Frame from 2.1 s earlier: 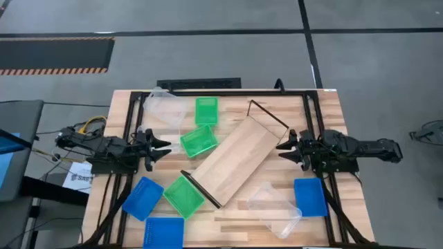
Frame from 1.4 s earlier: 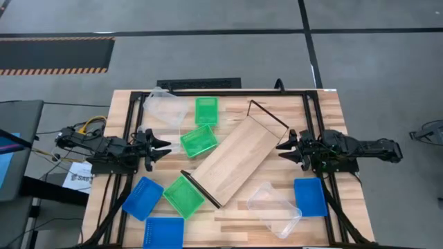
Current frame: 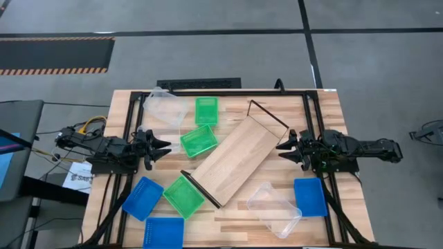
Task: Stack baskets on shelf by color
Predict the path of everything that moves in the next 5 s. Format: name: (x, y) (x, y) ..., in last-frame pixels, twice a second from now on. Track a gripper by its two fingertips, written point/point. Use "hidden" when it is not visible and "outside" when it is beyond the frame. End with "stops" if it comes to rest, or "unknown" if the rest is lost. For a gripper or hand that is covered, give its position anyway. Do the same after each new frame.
clear plastic basket: (274, 210) (274, 210) (274, 210) (274, 210) (274, 210) (274, 210) (274, 210) (274, 210) (275, 210) (282, 209) (270, 182)
robot's left gripper: (171, 145)/(171, 150) (170, 142)/(171, 146) (166, 132)/(167, 133) stops
robot's right gripper: (278, 156)/(275, 148) (278, 156)/(275, 148) (278, 155)/(276, 148) (278, 153)/(275, 149) (294, 140)/(287, 139) (289, 139)/(287, 135) (283, 183)/(285, 177) (281, 199)/(285, 190) (277, 197)/(283, 186) (281, 194)/(281, 193) (271, 167)/(271, 167)

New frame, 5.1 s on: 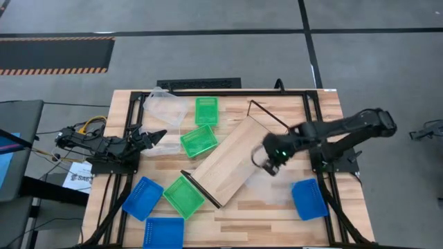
clear plastic basket: (269, 178) (254, 158) (250, 150) (248, 146) (248, 145) (249, 143) (252, 140) (255, 137) stops
robot's left gripper: (166, 131)/(167, 132) (166, 131)/(167, 132) (166, 131)/(167, 132) (166, 131)/(167, 132) (166, 131)/(167, 132) (167, 134)/(168, 135) (167, 134)/(168, 135) (167, 134)/(168, 135) (167, 133)/(166, 133) (166, 134)/(169, 139) (156, 147)/(161, 156)
robot's right gripper: (266, 162)/(266, 162) (251, 142)/(251, 142) (251, 135)/(252, 133) (244, 137)/(249, 132) (234, 160)/(234, 159) (236, 160)/(236, 160) (238, 154)/(238, 154) (238, 145)/(238, 144) (215, 128)/(216, 127) (214, 126)/(217, 119) (216, 128)/(219, 120)

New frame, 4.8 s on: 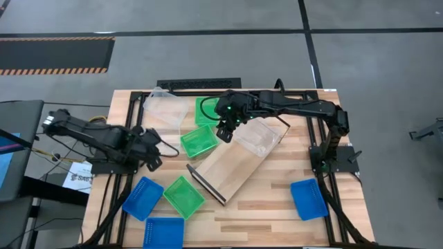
clear plastic basket: (159, 140) (159, 140) (159, 140) (162, 139) (170, 133) (175, 126) (193, 124) (213, 120) (223, 123) (224, 125) (225, 126)
robot's left gripper: (155, 145)/(160, 153) (156, 147)/(159, 156) (157, 149)/(159, 154) (160, 152)/(160, 152) (165, 147)/(165, 147) (168, 144)/(168, 144) (185, 139)/(185, 139) (201, 134)/(201, 134) (209, 135)/(209, 135) (214, 137)/(214, 137) (213, 132)/(213, 132)
robot's right gripper: (216, 128)/(219, 120) (217, 129)/(220, 121) (217, 131)/(220, 123) (219, 131)/(221, 124) (221, 124)/(223, 117) (224, 118)/(226, 111) (227, 137)/(224, 125) (229, 145)/(225, 130) (231, 137)/(228, 123) (232, 140)/(228, 126) (232, 143)/(228, 133)

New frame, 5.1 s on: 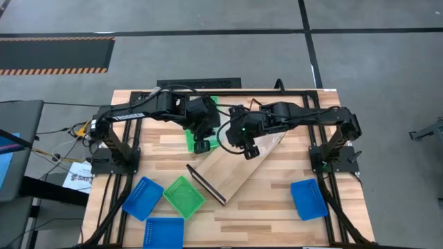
clear plastic basket: (225, 127) (229, 123) (231, 120) (242, 116) (253, 112) (253, 119) (252, 125) stops
robot's left gripper: (213, 133)/(213, 133) (217, 134)/(217, 134) (217, 134)/(217, 135) (210, 111)/(211, 125) (177, 87)/(180, 100) (173, 88)/(176, 101) stops
robot's right gripper: (231, 142)/(228, 131) (234, 137)/(232, 131) (234, 133)/(233, 133) (247, 118)/(247, 118) (260, 135)/(260, 135) (257, 144)/(257, 144) stops

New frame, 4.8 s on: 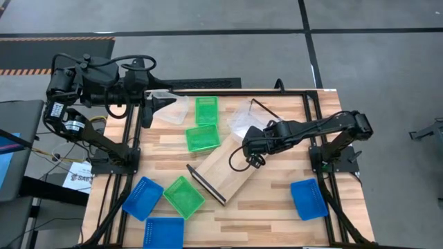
robot's left gripper: (173, 87)/(176, 99) (173, 87)/(176, 99) (173, 87)/(176, 99) (173, 87)/(176, 99) (173, 87)/(176, 99) (173, 87)/(176, 99) (177, 88)/(182, 99) (176, 100)/(179, 107) (166, 112)/(171, 121) (168, 112)/(172, 121) (167, 118)/(168, 121)
robot's right gripper: (257, 143)/(257, 143) (256, 143)/(258, 140) (255, 142)/(256, 140) (254, 142)/(255, 141) (254, 142)/(255, 141) (253, 151)/(256, 146) (250, 139)/(256, 132) (255, 131)/(259, 123) (253, 134)/(257, 125) stops

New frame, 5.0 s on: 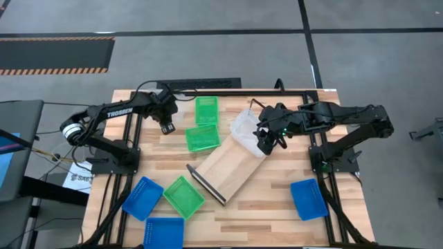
clear plastic basket: (162, 104) (154, 110) (178, 104) (197, 127) (215, 149) (225, 160) (226, 169) stops
robot's left gripper: (167, 118)/(168, 121) (167, 115)/(167, 115) (186, 114)/(186, 114) (201, 147)/(201, 147) (212, 164)/(212, 164) (222, 168)/(221, 169) (220, 159)/(215, 166) (199, 108)/(197, 118) (183, 93)/(183, 104) (181, 90)/(183, 100) (181, 87)/(182, 98)
robot's right gripper: (252, 134)/(256, 126) (252, 134)/(256, 126) (251, 134)/(255, 127) (253, 134)/(256, 127) (254, 135)/(257, 127) (257, 136)/(261, 128) (256, 139)/(261, 130) (229, 161)/(232, 153) (218, 174)/(222, 166) (214, 180)/(217, 173) (214, 185)/(217, 178)

